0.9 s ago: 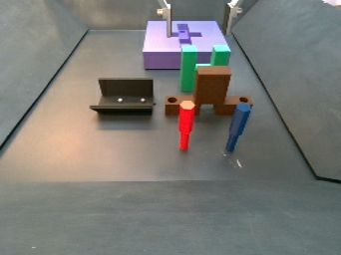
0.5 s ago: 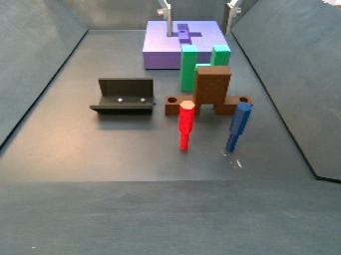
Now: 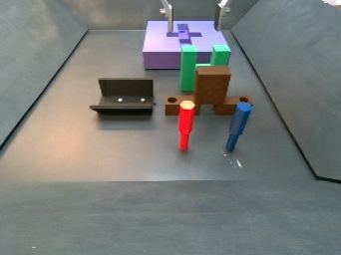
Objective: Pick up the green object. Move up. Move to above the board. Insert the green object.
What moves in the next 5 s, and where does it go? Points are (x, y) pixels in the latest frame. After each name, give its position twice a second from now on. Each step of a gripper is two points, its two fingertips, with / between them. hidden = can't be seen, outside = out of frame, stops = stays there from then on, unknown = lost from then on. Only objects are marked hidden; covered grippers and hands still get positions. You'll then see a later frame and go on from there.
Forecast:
green U-shaped block: (204, 69) (204, 69) (204, 69) (202, 70) (205, 68) (207, 62) (209, 57) (209, 44) (215, 17) hidden hidden
gripper: (170, 29)/(213, 29) (166, 46)/(204, 46) (167, 51)/(203, 50) (177, 60)/(193, 60) (180, 60)/(196, 59) (181, 63)/(197, 62) (181, 60)/(197, 60) (182, 31)/(200, 31) outside outside outside

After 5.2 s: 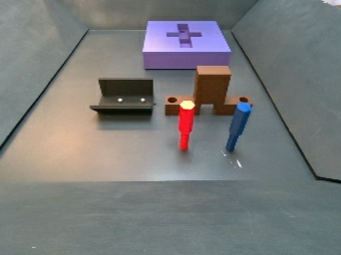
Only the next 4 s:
green U-shaped block: hidden hidden (189, 2) (187, 6) (185, 11) (183, 16) (186, 18) (187, 21) (186, 24)
gripper: outside outside outside outside (157, 3)/(170, 4) (162, 5)/(175, 6) (163, 7)/(176, 8) (167, 8)/(180, 9) (166, 17)/(179, 18)

